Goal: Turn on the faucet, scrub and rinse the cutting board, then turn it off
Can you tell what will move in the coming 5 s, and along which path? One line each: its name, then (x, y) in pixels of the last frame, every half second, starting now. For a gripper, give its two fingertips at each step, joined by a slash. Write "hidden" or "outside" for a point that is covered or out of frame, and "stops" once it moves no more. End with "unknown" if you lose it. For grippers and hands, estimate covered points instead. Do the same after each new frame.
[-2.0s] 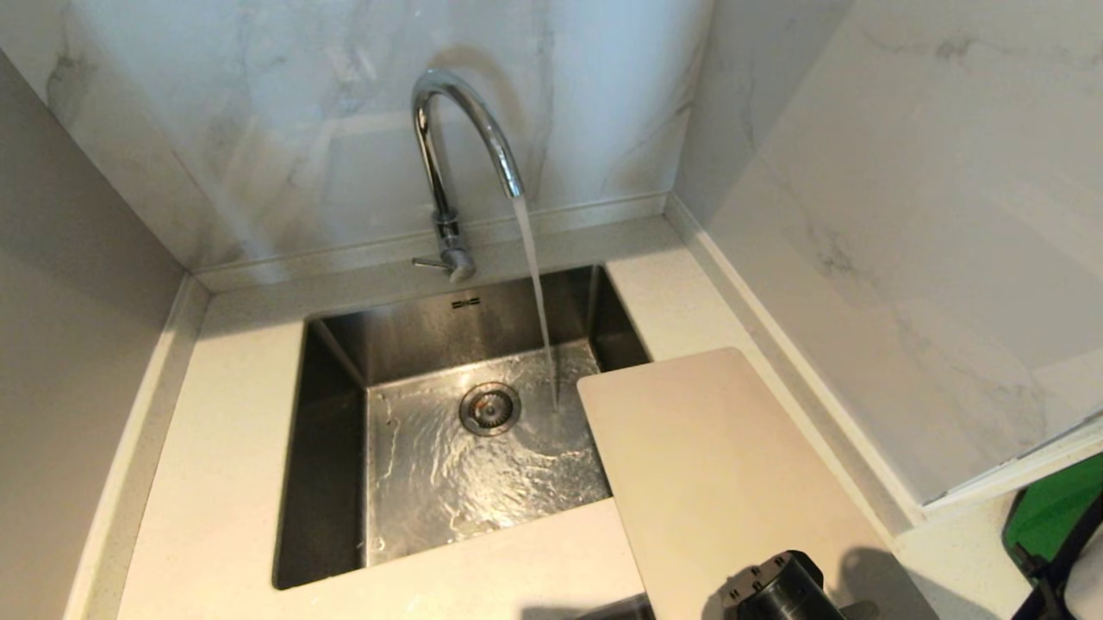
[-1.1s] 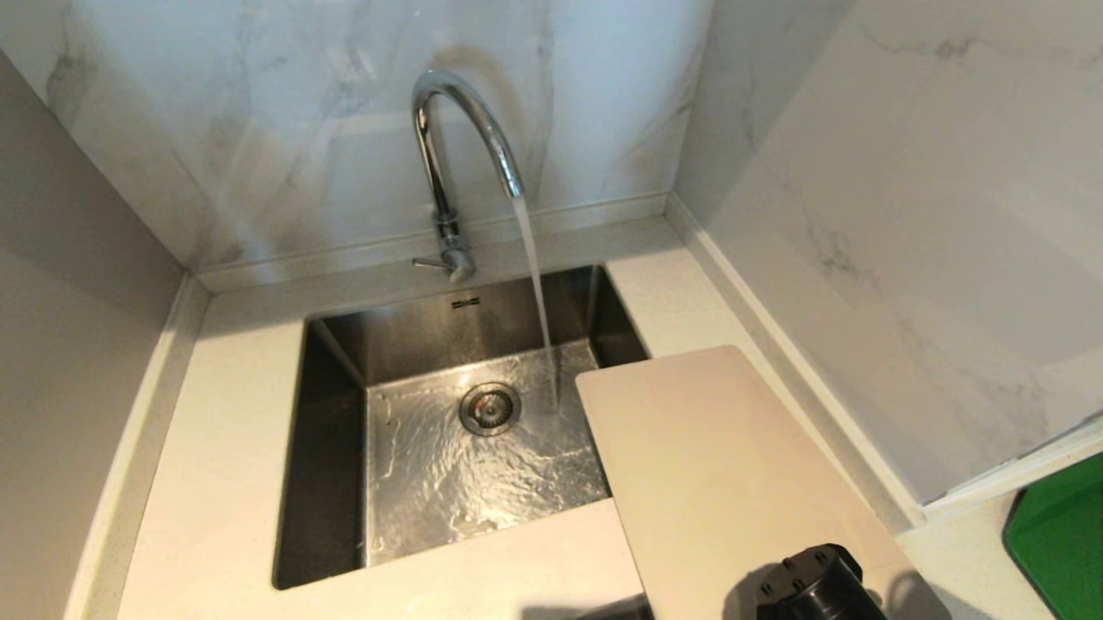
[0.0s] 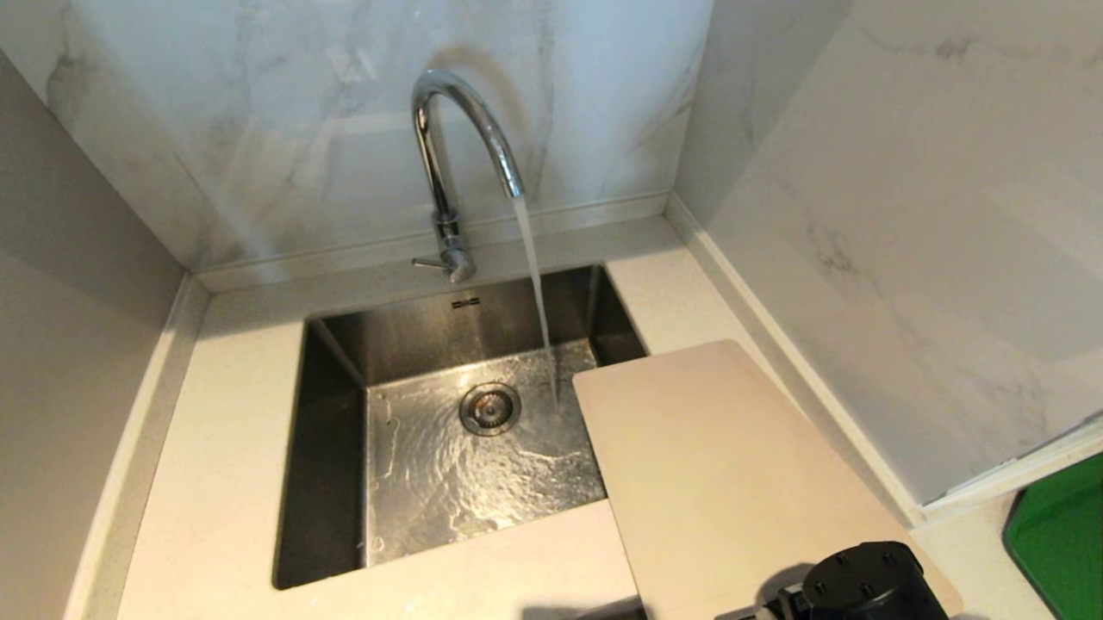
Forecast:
beige cutting board: (726, 489) (733, 482) (745, 484) (754, 483) (757, 464) (747, 468) (711, 487) (681, 491) (655, 488) (629, 486) (607, 485)
robot's right gripper: outside/(782, 612) (790, 597)/(785, 582) (801, 579)/(796, 566) (812, 565)/(808, 554) (834, 550)/(830, 539) (835, 559)/(832, 548) (812, 570)/(809, 559) (789, 581)/(784, 571) (756, 559)/(751, 550) (738, 551)/(732, 542) (720, 527)/(713, 520)

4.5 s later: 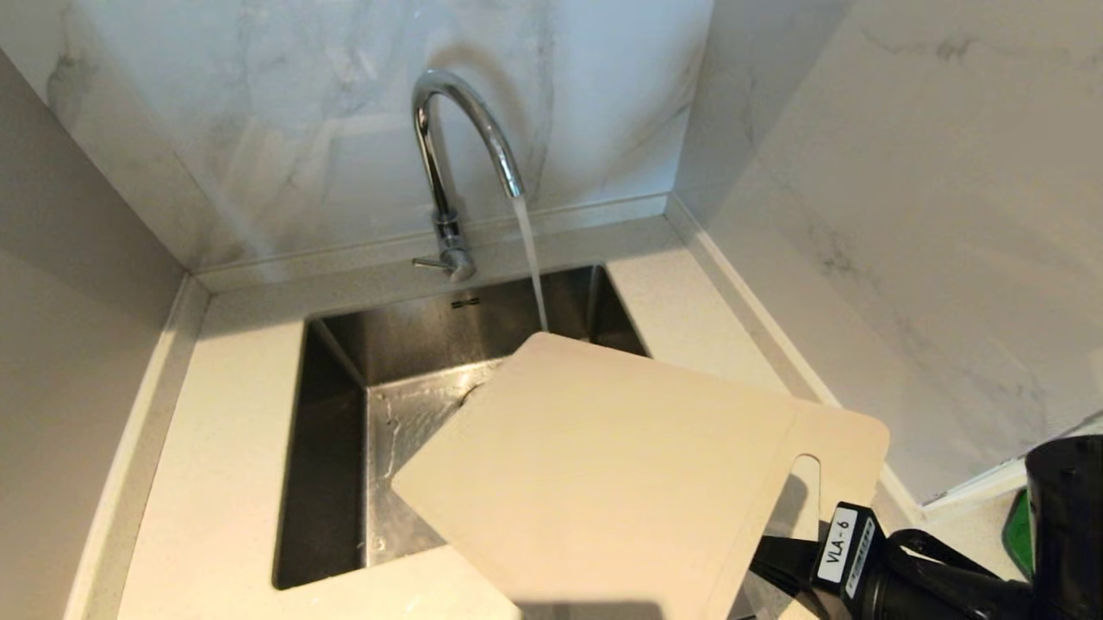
beige cutting board: (631, 486) (608, 485) (586, 484) (577, 486) (595, 493) (606, 482) (623, 475) (624, 457) (624, 440) (623, 412) (609, 392)
robot's right gripper: (740, 551)/(734, 543) (720, 530)/(714, 522) (709, 507)/(703, 501) (696, 523)/(689, 517) (709, 509)/(702, 504) (717, 500)/(709, 495) (737, 486)/(728, 482) (733, 467)/(724, 464) (726, 449)/(717, 447) (720, 413)/(712, 410) (703, 378)/(695, 375)

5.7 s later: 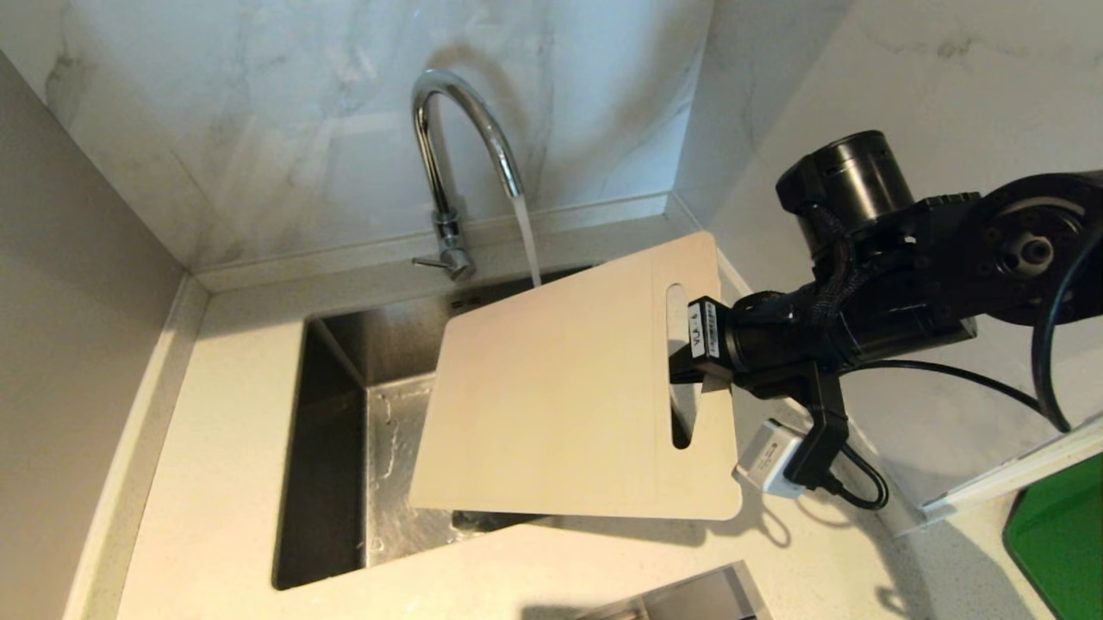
beige cutting board: (577, 386) (582, 393) (586, 400) (578, 401) (543, 391) (551, 409) (557, 389) (544, 372) (533, 370) (527, 363) (521, 351)
robot's right gripper: (668, 378)/(661, 375) (654, 394)/(646, 391) (680, 416)/(673, 413) (664, 371)/(656, 368) (639, 371)/(633, 368) (640, 389)/(633, 386) (647, 374)/(640, 371) (633, 357)/(627, 354) (620, 356)/(614, 353) (615, 350)/(609, 347) (609, 339)/(603, 336)

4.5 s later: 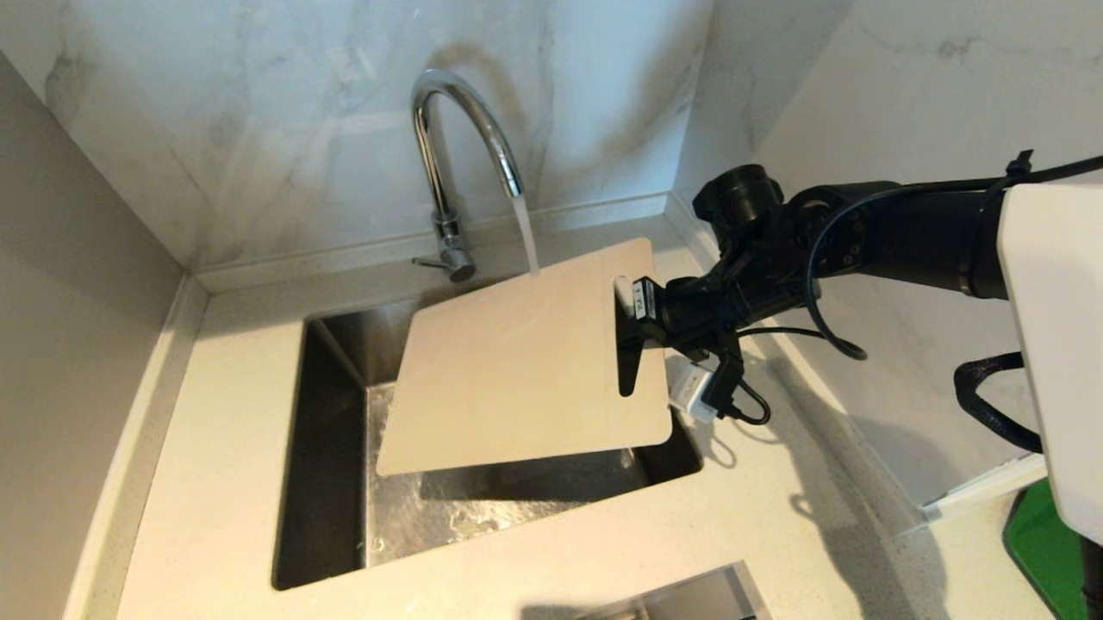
beige cutting board: (527, 363) (521, 352) (521, 344) (521, 344) (511, 343) (500, 349) (492, 349) (490, 366) (486, 392) (481, 411) (481, 425)
robot's right gripper: (615, 350)/(609, 347) (609, 340)/(604, 337) (608, 333)/(603, 330) (607, 333)/(602, 330) (595, 334)/(590, 331) (584, 339)/(578, 336) (579, 336)/(574, 333) (575, 352)/(570, 349) (580, 368)/(575, 365) (581, 393)/(575, 391) (583, 404)/(577, 402)

